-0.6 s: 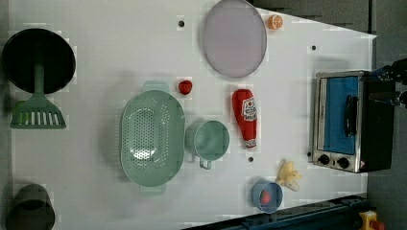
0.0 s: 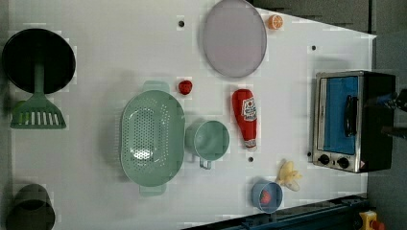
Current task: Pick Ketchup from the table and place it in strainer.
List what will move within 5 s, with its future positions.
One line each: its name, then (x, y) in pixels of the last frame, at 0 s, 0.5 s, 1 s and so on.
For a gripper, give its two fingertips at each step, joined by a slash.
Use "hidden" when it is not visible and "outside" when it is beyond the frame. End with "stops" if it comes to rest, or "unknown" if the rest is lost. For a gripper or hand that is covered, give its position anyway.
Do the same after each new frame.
red ketchup bottle: (245, 116) (245, 116) (245, 116) (245, 116) (248, 115) (266, 110) (285, 106) (269, 111) (230, 121) (191, 132) (155, 138)
robot gripper: (366, 103)/(382, 130) (318, 108)/(330, 122) (272, 114)/(279, 115) (249, 119)/(257, 121) (240, 128)/(247, 128) (259, 123)/(267, 124) (279, 119)/(287, 120) (262, 124)/(271, 125) (222, 135)/(230, 137) (181, 146)/(189, 149) (146, 149)/(154, 152)

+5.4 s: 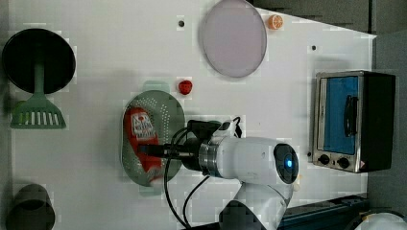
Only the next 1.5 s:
robot gripper: (137, 148)/(147, 151) (165, 127)/(179, 133) (255, 100)/(279, 118) (363, 98)/(374, 128)

